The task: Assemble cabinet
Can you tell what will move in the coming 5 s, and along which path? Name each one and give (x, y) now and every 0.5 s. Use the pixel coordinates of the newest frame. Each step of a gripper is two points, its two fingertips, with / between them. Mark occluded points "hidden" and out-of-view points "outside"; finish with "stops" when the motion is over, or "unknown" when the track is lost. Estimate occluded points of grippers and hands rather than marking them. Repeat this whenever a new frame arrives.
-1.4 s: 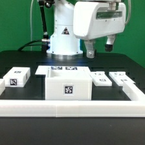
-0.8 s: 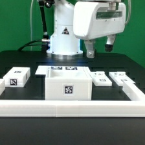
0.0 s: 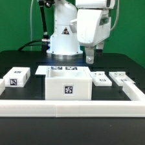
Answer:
gripper: (91, 62)/(98, 56) (90, 62)/(97, 56) (89, 64)/(90, 58) (83, 65)/(83, 59) (78, 68)/(78, 61) (76, 68)/(75, 60) (75, 69)/(75, 61) (73, 73)/(73, 65) (73, 78)/(73, 69) (71, 76)/(72, 72) (71, 74)/(71, 74)

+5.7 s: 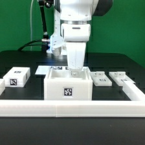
white cabinet body: (68, 85) (78, 87) (84, 89) (99, 89) (108, 90) (111, 91) stops
gripper: (73, 76)/(73, 75) (86, 80)/(86, 79) (86, 80)/(86, 79) (99, 81)/(99, 80) (108, 82)/(108, 82) (112, 83)/(112, 82) (114, 86)/(109, 79) (115, 87)/(109, 78) (111, 73)/(106, 67) (110, 68)/(106, 62) (116, 70)/(112, 63)

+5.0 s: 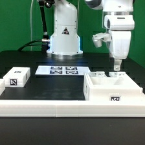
white cabinet door: (122, 79) (122, 79) (122, 79) (122, 79) (122, 79) (122, 77) (119, 74) (112, 71) (110, 70) (109, 69) (109, 67)
gripper: (116, 70)/(112, 63) (120, 72)/(115, 65) (123, 76)/(118, 69) (123, 80)/(119, 72) (121, 77)/(120, 75) (120, 76)/(120, 75) (118, 71)/(118, 70) (109, 67)/(109, 66) (109, 67)/(109, 67) (108, 67)/(108, 66) (106, 65)/(106, 64)

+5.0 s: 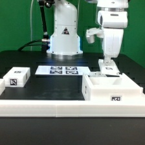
white cabinet door: (109, 67) (109, 68) (109, 68) (110, 69) (111, 69) (111, 69) (112, 69) (112, 69) (112, 70) (114, 72) (115, 75)
gripper: (106, 65)/(106, 64) (107, 64)/(107, 63) (107, 64)/(106, 63) (107, 65)/(107, 65) (109, 66)/(109, 65) (109, 66)/(109, 65) (110, 65)/(109, 64) (110, 65)/(109, 64) (109, 66)/(109, 65) (111, 67)/(111, 67) (113, 72)/(112, 71)

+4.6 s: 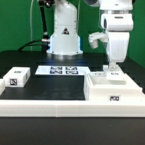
white cabinet door: (114, 73) (116, 75) (117, 78) (120, 81) (121, 82) stops
gripper: (112, 68)/(111, 68) (113, 72)/(112, 71) (114, 73)/(113, 72) (117, 78)/(116, 77) (118, 78)/(117, 78) (119, 80)/(116, 76) (120, 83)/(114, 75) (113, 65)/(110, 60) (111, 60)/(109, 55) (108, 65)/(106, 60) (103, 68)/(102, 63)

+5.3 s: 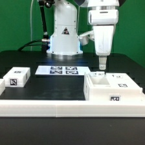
white cabinet door: (101, 79) (101, 79) (101, 79) (101, 79) (101, 79) (100, 79) (100, 78) (98, 71) (97, 69) (96, 69) (95, 69)
gripper: (103, 68)/(102, 63) (101, 71)/(100, 65) (102, 78)/(100, 71) (100, 80)/(99, 73) (100, 78)/(99, 76) (99, 77)/(99, 77) (99, 76)/(99, 76) (97, 69)/(97, 68) (96, 66)/(96, 66) (93, 66)/(93, 66) (94, 66)/(94, 66)

